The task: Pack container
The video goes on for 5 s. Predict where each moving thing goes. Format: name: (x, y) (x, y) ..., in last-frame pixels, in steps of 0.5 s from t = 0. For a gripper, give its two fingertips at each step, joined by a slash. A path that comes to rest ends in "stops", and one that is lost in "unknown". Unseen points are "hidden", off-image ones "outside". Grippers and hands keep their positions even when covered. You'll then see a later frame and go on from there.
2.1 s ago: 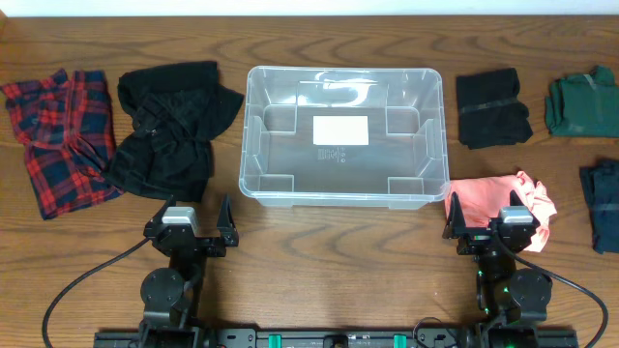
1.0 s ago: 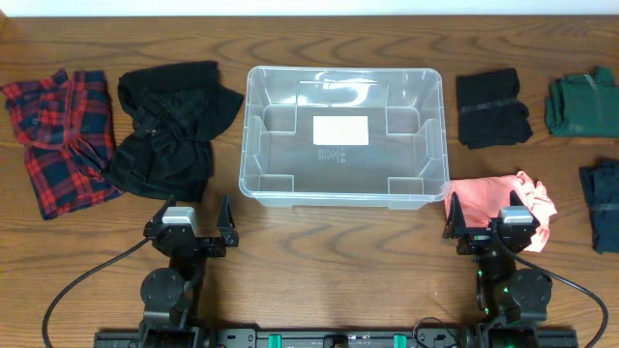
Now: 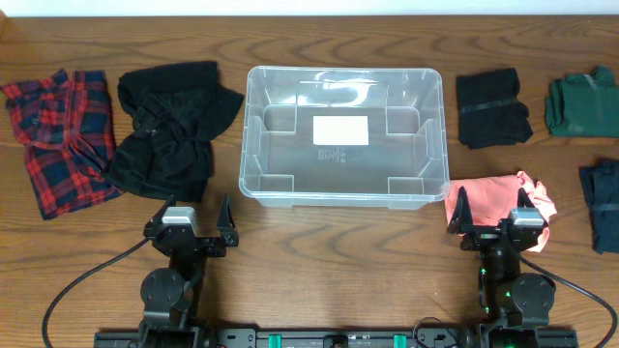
small folded black garment: (492, 108) (492, 108) (492, 108) (492, 108) (492, 108) (492, 108) (492, 108) (491, 108) (504, 85) (473, 52) (373, 69)
robot's right gripper: (464, 188)/(518, 190) (474, 183)/(530, 184) (489, 88)/(546, 95) (509, 59)/(554, 74) (522, 103)/(558, 126) (503, 123)/(537, 138) (497, 120)/(527, 130) (508, 121)/(509, 121) (522, 100)/(523, 100) (503, 45)/(503, 46) (365, 80)/(365, 81)

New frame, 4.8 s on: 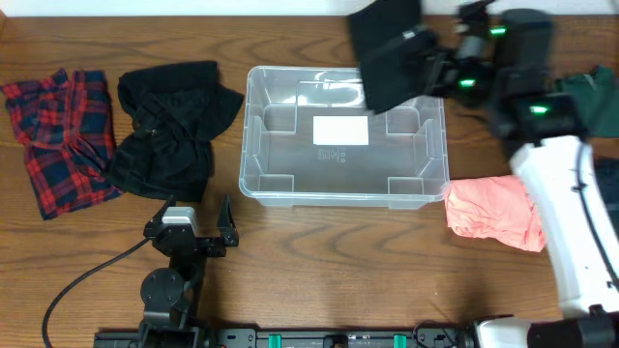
small folded black garment: (393, 54) (343, 92) (312, 118) (307, 124) (303, 130) stops
robot's right gripper: (411, 58)/(412, 59) (325, 111)/(326, 112) (307, 123)/(308, 124) (278, 117)/(319, 130) (307, 86)/(354, 92) (504, 49)/(552, 72) (592, 96)/(617, 135) (588, 113)/(604, 152) (583, 112)/(598, 147) (589, 120)/(593, 129) (581, 120)/(581, 120)

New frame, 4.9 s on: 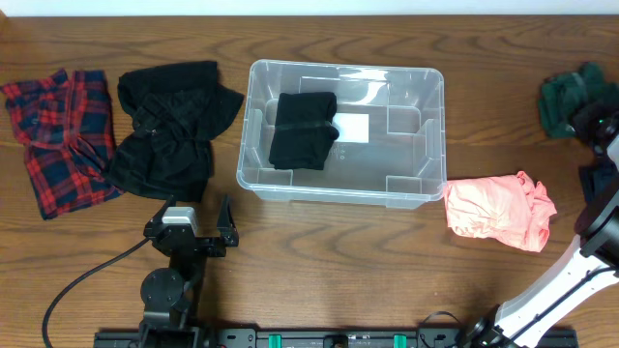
folded green garment: (578, 102) (578, 70) (451, 48) (372, 92) (359, 114) (365, 130) (372, 139) stops
robot's right gripper: (584, 122)/(584, 122) (600, 58)/(600, 59) (461, 42)/(461, 42) (370, 84)/(371, 84) (363, 103)/(365, 103) (368, 110)/(390, 110) (392, 100)/(392, 100) (380, 126)/(380, 126) (376, 138)/(376, 138) (391, 84)/(439, 75) (518, 105)/(562, 139)

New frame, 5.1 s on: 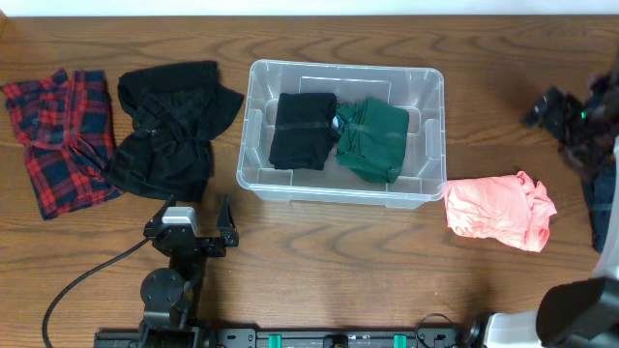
folded pink garment: (500, 210) (500, 210) (500, 210) (500, 210) (500, 210) (502, 196) (503, 183) (527, 141) (468, 116) (408, 90) (342, 126)
robot's right gripper: (524, 123)/(563, 161) (497, 188)/(526, 226) (526, 183)/(555, 221) (540, 179)/(578, 207) (515, 198)/(551, 217) (512, 206)/(532, 217) (519, 202)/(519, 202) (552, 130)/(552, 130) (571, 95)/(572, 95) (430, 81)/(431, 81) (353, 116)/(353, 116)

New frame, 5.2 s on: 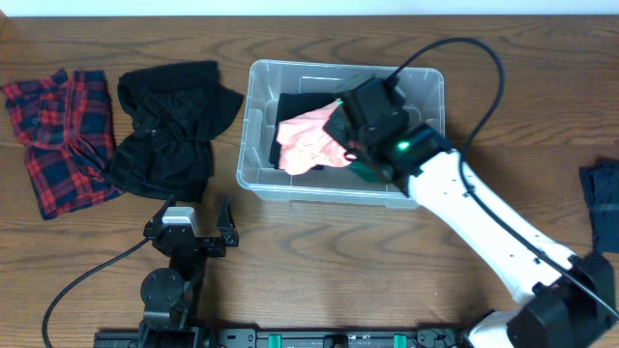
folded pink garment: (320, 138) (303, 154) (308, 162) (308, 163) (309, 164) stops
robot's right gripper: (337, 122)/(338, 123) (312, 136)/(312, 136) (277, 131)/(304, 146) (301, 132)/(328, 133) (340, 120)/(349, 119) (334, 149)/(334, 149) (323, 165)/(323, 165) (316, 143)/(332, 137) (381, 102)/(434, 99) (532, 133)/(579, 162) (576, 190)/(608, 229)

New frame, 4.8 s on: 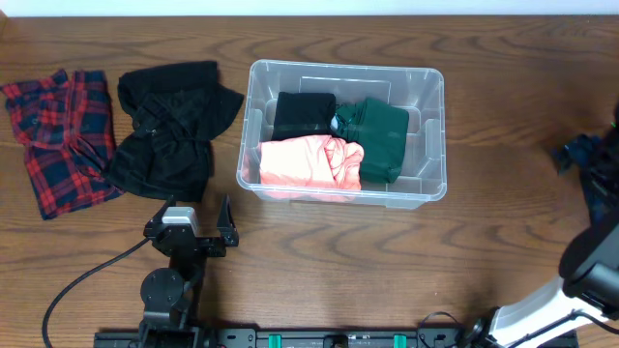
folded navy garment: (606, 206) (606, 206) (606, 206) (606, 206) (606, 206) (604, 203) (594, 189) (561, 122) (474, 88) (379, 144) (380, 156)
robot's right gripper: (566, 176)/(603, 214) (578, 199)/(607, 235) (609, 204)/outside outside outside outside outside (587, 114)/(587, 114) (496, 78)/(496, 78) (403, 129)/(403, 129) (397, 138)/(397, 138)

